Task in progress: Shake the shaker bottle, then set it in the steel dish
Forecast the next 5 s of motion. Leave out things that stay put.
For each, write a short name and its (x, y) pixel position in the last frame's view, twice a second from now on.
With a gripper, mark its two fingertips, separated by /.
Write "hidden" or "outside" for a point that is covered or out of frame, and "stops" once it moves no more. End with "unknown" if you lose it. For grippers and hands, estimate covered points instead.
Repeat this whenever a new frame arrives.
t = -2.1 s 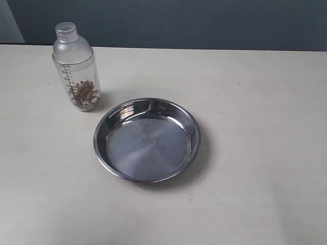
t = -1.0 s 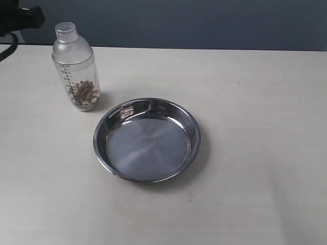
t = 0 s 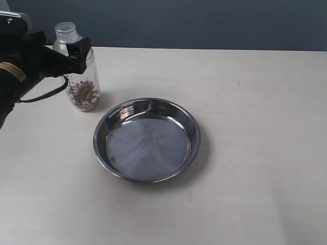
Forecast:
clear plastic shaker bottle: (76, 68) (78, 68) (78, 67) (74, 64) (74, 64) (70, 47) (85, 40) (123, 77) (118, 77) (126, 83) (132, 73)
robot's left gripper: (37, 32)/(79, 35) (51, 51)/(90, 52) (60, 61)/(97, 61) (56, 67)/(88, 65) (62, 66)/(93, 67) (48, 32)/(82, 31) (96, 39)/(136, 49) (95, 78)/(132, 82) (107, 82)/(144, 90) (121, 50)/(160, 63) (126, 12)/(169, 24)

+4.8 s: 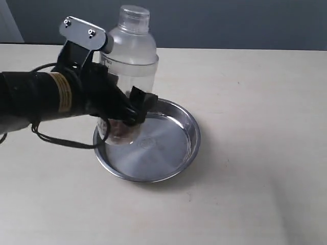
clear plastic shaker bottle: (128, 77) (138, 68) (130, 24) (133, 49) (137, 72) (133, 31) (111, 43) (115, 73) (129, 90) (139, 97) (150, 89)
robot's left gripper: (120, 74)/(158, 88) (132, 73)/(168, 85) (124, 26)/(164, 37) (124, 77)/(160, 86) (136, 78)/(171, 90) (127, 44)/(166, 57) (131, 63)/(167, 79) (102, 65)/(139, 67) (124, 88)/(159, 105) (134, 87)/(168, 102) (112, 84)/(145, 82)

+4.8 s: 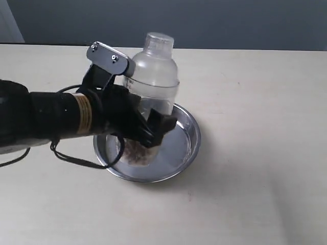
clear plastic shaker bottle: (150, 101) (151, 67) (152, 33) (152, 7) (152, 6) (151, 5) (150, 15) (148, 29) (147, 44) (143, 85) (140, 63)
robot's left gripper: (138, 98)/(172, 114) (151, 34)/(191, 45) (139, 24)/(181, 35) (144, 69)/(181, 81) (151, 87)/(185, 102) (149, 49)/(187, 64) (135, 2)/(178, 12) (131, 55)/(169, 67) (141, 33)/(181, 43) (133, 56)/(170, 69) (119, 78)/(155, 80)

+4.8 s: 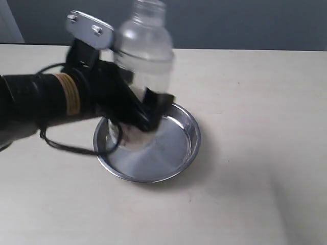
clear plastic shaker bottle: (143, 75) (136, 49) (130, 23) (127, 3) (139, 8) (150, 12) (157, 26) (157, 57) (157, 87) (158, 101) (158, 105)
robot's left gripper: (128, 72)/(166, 86) (121, 78)/(157, 79) (125, 76)/(161, 90) outside (130, 56)/(167, 65) (140, 84)/(174, 96) (145, 86)/(178, 101) (139, 92)/(172, 108) (147, 71)/(179, 86) (147, 97)/(176, 110) (149, 98)/(178, 111)

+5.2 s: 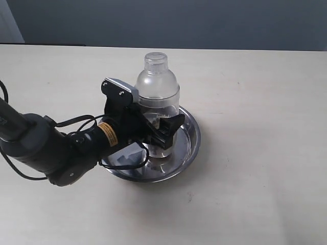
robot's left gripper: (148, 98)/(177, 110) (153, 98)/(186, 117) (149, 79)/(184, 97) (139, 40)/(179, 59) (117, 1)/(124, 5) (1, 59)/(1, 59) outside outside outside stops

